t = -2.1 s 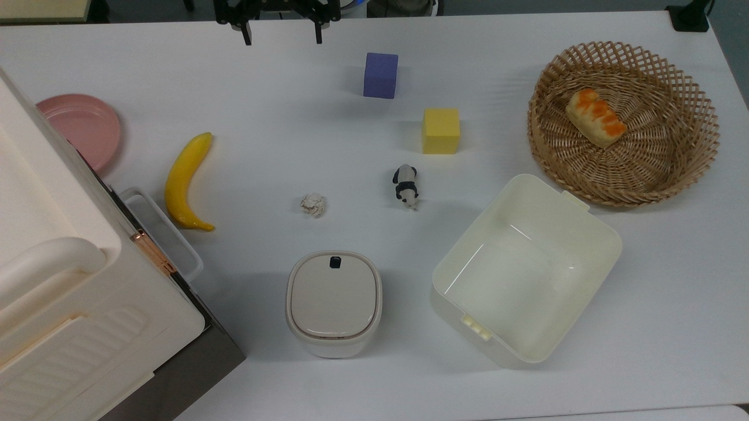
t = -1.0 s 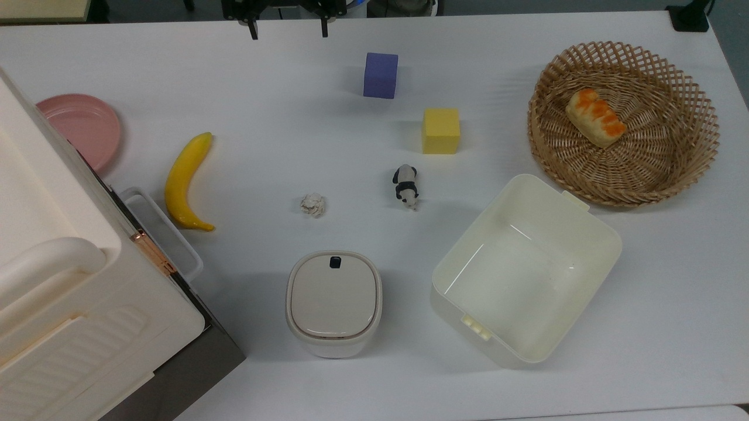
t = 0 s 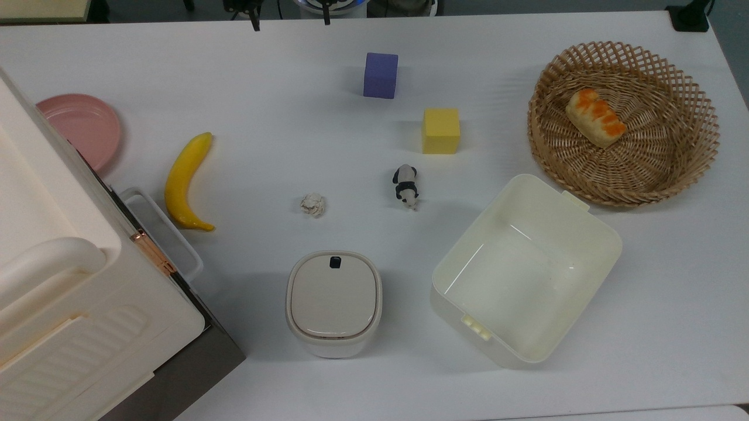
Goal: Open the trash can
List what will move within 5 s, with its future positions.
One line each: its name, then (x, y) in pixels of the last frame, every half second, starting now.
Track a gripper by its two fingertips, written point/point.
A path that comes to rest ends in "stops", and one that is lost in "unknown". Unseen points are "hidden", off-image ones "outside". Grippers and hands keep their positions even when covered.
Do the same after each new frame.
gripper: (262, 28)/(326, 22) (255, 38)/(321, 34) (243, 86)/(313, 87) (241, 154)/(312, 162) (256, 223)/(329, 231) (289, 267)/(360, 272) (320, 282)/(345, 283) (338, 285)/(343, 285) (340, 281)/(344, 281) (339, 280)/(343, 280) (321, 261)/(328, 261)

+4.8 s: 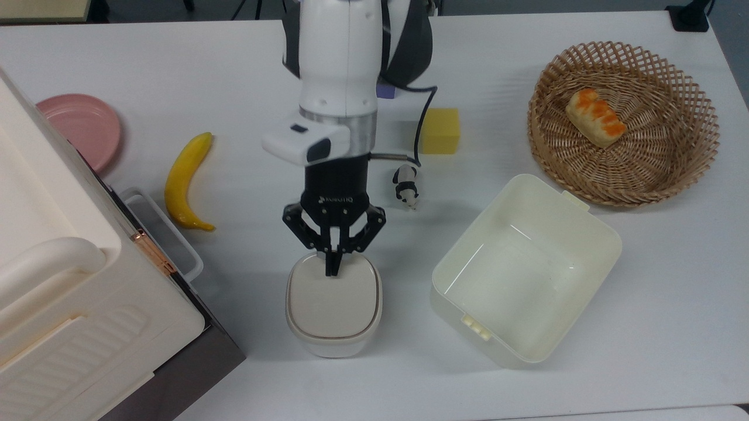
gripper: (332, 276)/(337, 276) (311, 238)/(319, 239) (296, 209)/(320, 211) (274, 130)/(342, 139) (286, 66)/(352, 73) (291, 32)/(355, 35) (294, 42)/(356, 45) (296, 57)/(358, 60) (295, 57)/(357, 59) (296, 91)/(357, 93) (298, 125)/(357, 126)

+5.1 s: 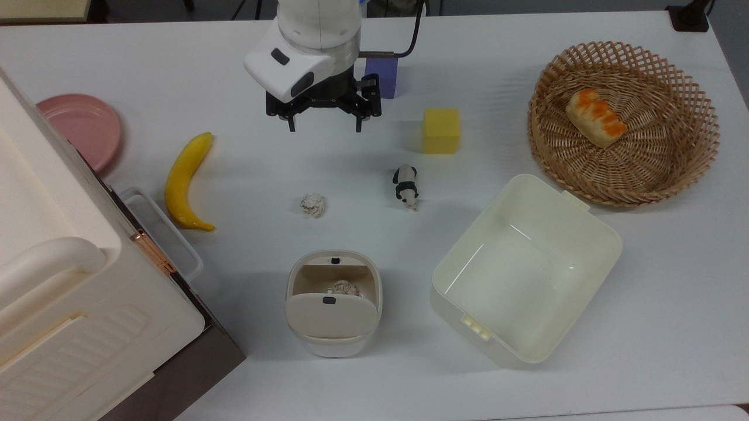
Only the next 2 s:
gripper: (297, 128)/(357, 129) (275, 70)/(340, 72) (271, 55)/(337, 57) (272, 44)/(337, 46) (277, 48)/(341, 48)

